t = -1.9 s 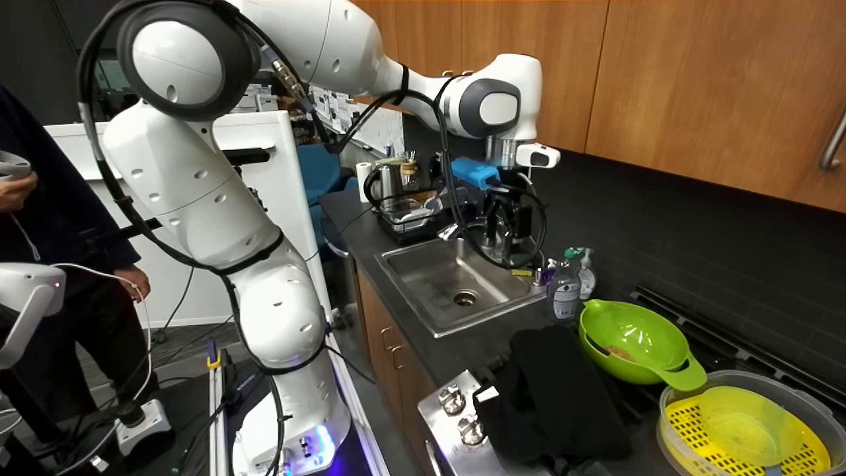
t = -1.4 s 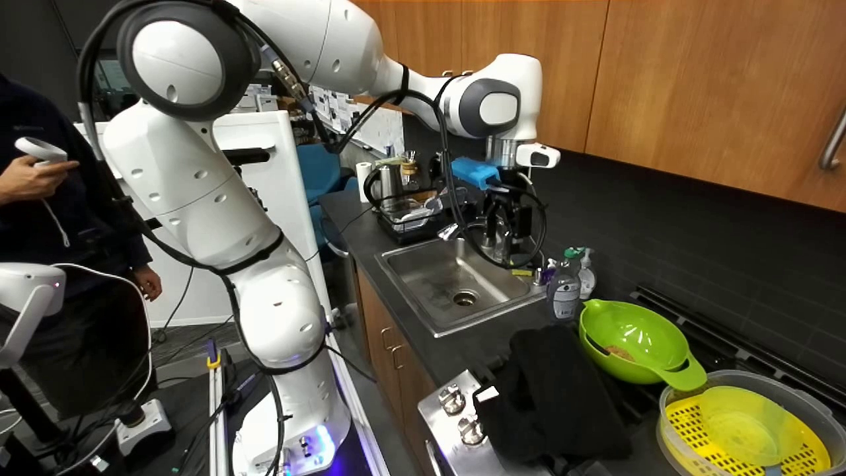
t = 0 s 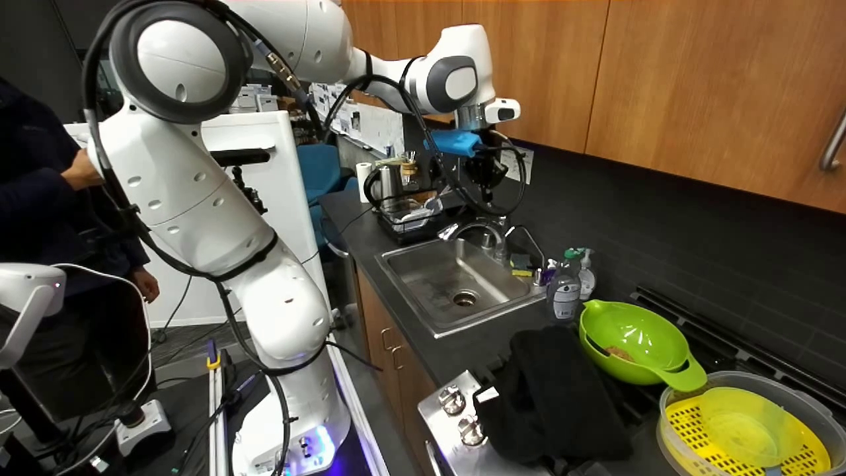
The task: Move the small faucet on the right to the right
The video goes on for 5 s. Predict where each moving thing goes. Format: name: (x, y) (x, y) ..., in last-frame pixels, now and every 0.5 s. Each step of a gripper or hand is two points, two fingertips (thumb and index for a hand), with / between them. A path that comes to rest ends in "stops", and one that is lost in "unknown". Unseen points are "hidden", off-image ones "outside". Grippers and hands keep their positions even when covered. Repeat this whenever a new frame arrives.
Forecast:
hand on the left: (90, 149)/(107, 167) (63, 180)/(87, 195) (35, 210)/(67, 224) (41, 205)/(77, 216) (52, 194)/(91, 204) (70, 200)/(105, 209) (108, 195)/(136, 201) (107, 206)/(133, 210) (105, 208)/(131, 211) (113, 214)/(138, 216) (132, 223)/(157, 224)
gripper: (488, 201)/(488, 201) (474, 218)/(474, 218) (477, 228)/(471, 225) (477, 227)/(471, 225) (477, 227)/(471, 225) (481, 230)/(464, 224) (477, 229)/(451, 224) (487, 218)/(461, 217) (497, 226)/(474, 224) (498, 227)/(477, 225) (495, 233)/(474, 229)

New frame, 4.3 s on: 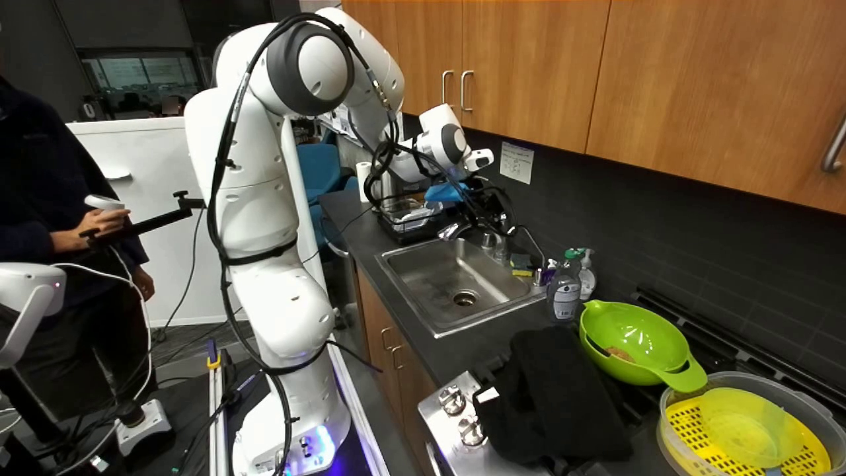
hand on the left: (104, 209)/(130, 212) (123, 219)/(148, 220) (142, 229)/(167, 229) (161, 238)/(185, 236) (170, 233)/(194, 232) (166, 234)/(189, 235) (158, 235)/(182, 235) (150, 238)/(177, 238) (148, 242)/(175, 243) (144, 239)/(171, 241) (141, 236)/(167, 237)
gripper: (499, 228)/(477, 226) (495, 231)/(474, 229) (494, 234)/(474, 229) (504, 243)/(484, 237) (526, 241)/(505, 236) (535, 237)/(515, 233) (534, 237)/(526, 236) (536, 238)/(533, 238) stops

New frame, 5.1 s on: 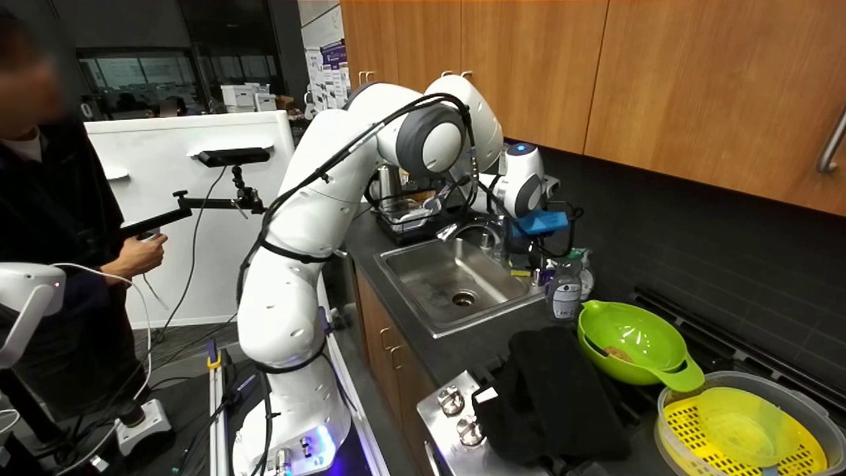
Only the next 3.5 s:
hand on the left: (140, 235)/(167, 237) (139, 229)/(169, 227) (126, 221)/(155, 222) (103, 212)/(133, 217) (62, 202)/(96, 210) (39, 189)/(67, 197) (23, 175)/(41, 183) (6, 161)/(16, 168)
hand on the right: outside (133, 274)/(130, 287) (137, 275)/(132, 290) (140, 278)/(135, 294) (144, 282)/(138, 300) (148, 284)/(141, 303) (152, 285)/(144, 305) (156, 287)/(147, 306)
gripper: (542, 242)/(538, 243) (544, 243)/(531, 244) (544, 242)/(526, 244) (545, 242)/(526, 245) (553, 244)/(522, 248) (551, 249)/(519, 250) (539, 261)/(508, 257) (561, 229)/(530, 227)

